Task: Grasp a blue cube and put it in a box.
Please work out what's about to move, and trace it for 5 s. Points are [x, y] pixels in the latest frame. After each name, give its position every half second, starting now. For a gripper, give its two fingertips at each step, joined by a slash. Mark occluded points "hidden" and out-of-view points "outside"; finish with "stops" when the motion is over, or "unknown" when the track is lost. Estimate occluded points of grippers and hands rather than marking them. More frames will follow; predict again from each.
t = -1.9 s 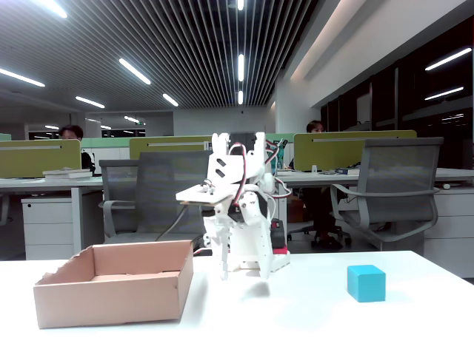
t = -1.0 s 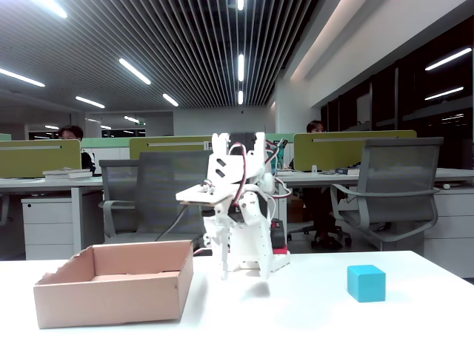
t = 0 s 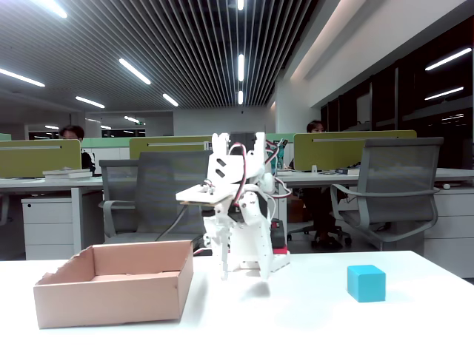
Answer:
white robot gripper: [224, 280]/[264, 279] [230, 280]/[273, 278] [232, 280]/[278, 278] [238, 265]/[285, 263] [263, 221]/[312, 215] [286, 217]/[340, 207] [304, 238]/[357, 228] [321, 264]/[372, 254] [337, 280]/[384, 272] [347, 287]/[388, 280] [352, 288]/[387, 281]

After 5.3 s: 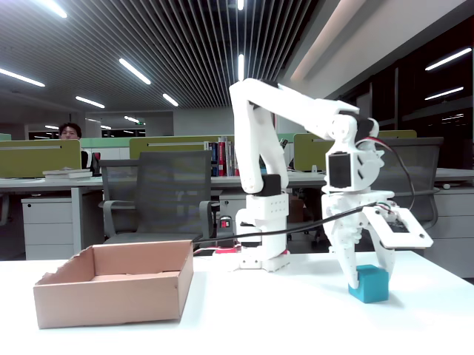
blue cube: [369, 283] [365, 276] [361, 267] [315, 247] [261, 229] [198, 209] [159, 211] [145, 239] [152, 266] [156, 276] [157, 277]
white robot gripper: [355, 288]/[387, 280] [350, 281]/[384, 275] [345, 272]/[381, 268] [298, 251]/[334, 249] [242, 232]/[279, 233] [187, 211]/[206, 213] [152, 214]/[160, 216] [141, 241]/[145, 246] [147, 267]/[154, 274] [150, 277]/[160, 284] [150, 276]/[163, 283]

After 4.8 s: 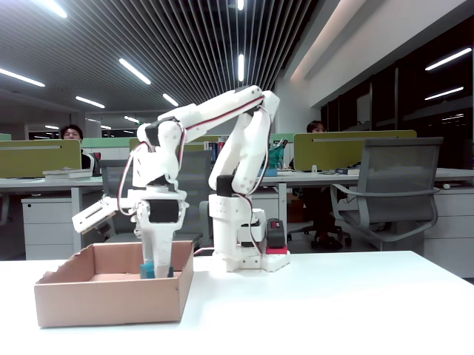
white robot gripper: [150, 277]/[161, 284] [150, 274]/[164, 283] [127, 227]/[147, 228] [149, 202]/[178, 201] [196, 202]/[231, 199] [222, 221]/[257, 217] [240, 243]/[275, 239] [252, 260]/[285, 256] [253, 269]/[286, 266] [254, 276]/[287, 274] [252, 277]/[287, 275]

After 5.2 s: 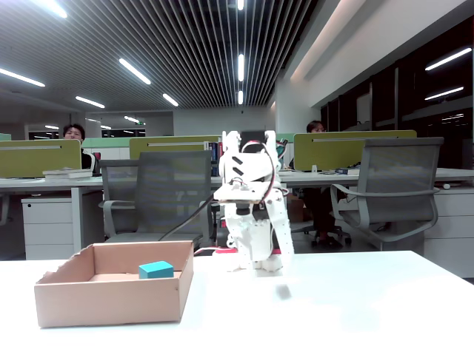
white robot gripper: [251, 277]/[287, 275] [251, 277]/[288, 275] [251, 277]/[288, 275] [251, 277]/[289, 275] [252, 277]/[293, 274] stops

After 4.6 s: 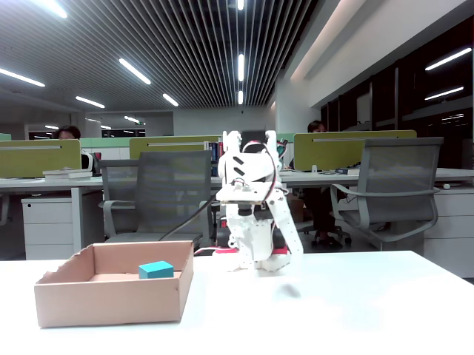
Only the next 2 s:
white robot gripper: [253, 277]/[300, 271] [249, 277]/[296, 272] [243, 276]/[289, 273] [241, 276]/[286, 273] [245, 277]/[290, 273]

